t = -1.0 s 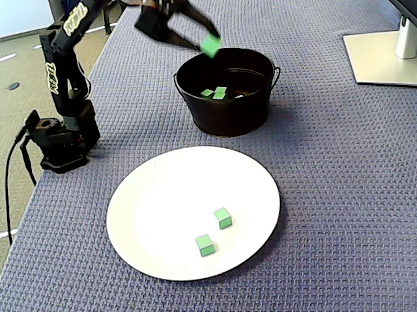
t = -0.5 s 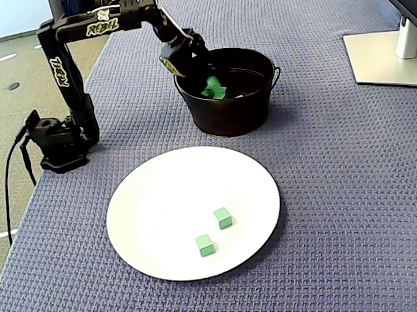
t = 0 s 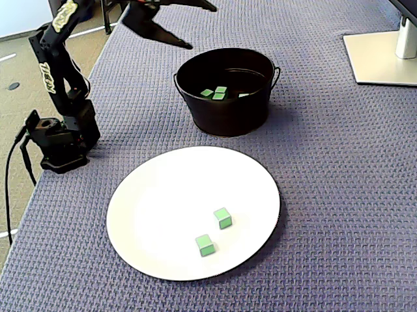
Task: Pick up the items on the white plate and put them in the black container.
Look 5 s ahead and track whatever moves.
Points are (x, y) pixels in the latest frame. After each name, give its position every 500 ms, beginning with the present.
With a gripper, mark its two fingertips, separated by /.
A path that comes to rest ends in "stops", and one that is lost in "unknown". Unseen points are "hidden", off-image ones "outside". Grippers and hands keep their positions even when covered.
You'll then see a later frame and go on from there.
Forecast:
green cube: (223, 218) (223, 218) (223, 218) (223, 218) (222, 218) (212, 202) (199, 182) (203, 57) (214, 97) (228, 102) (228, 102)
black robot gripper: (192, 48)/(216, 10) (172, 174)/(198, 178) (194, 192)/(225, 202) (194, 211)/(226, 225) (200, 211)/(229, 223) (198, 197)/(221, 206) (194, 183)/(210, 189) (202, 65)/(212, 56) (193, 100)/(211, 84) (136, 105)/(176, 61) (146, 235)/(191, 207)

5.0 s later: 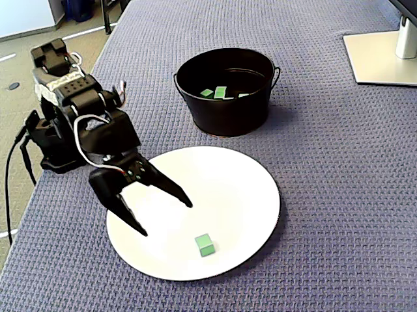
green cube: (205, 245) (205, 245) (205, 245) (197, 208) (178, 114) (158, 21) (188, 57) hidden hidden hidden hidden
black robot gripper: (146, 235)/(191, 207) (177, 230)/(219, 206) (182, 245)/(219, 222) (179, 216)/(210, 196) (165, 122)/(187, 107) (150, 28)/(165, 18) (182, 65)/(195, 52) (189, 61)/(205, 37) (121, 44)/(129, 24) (124, 123)/(132, 114) (126, 125)/(133, 116)

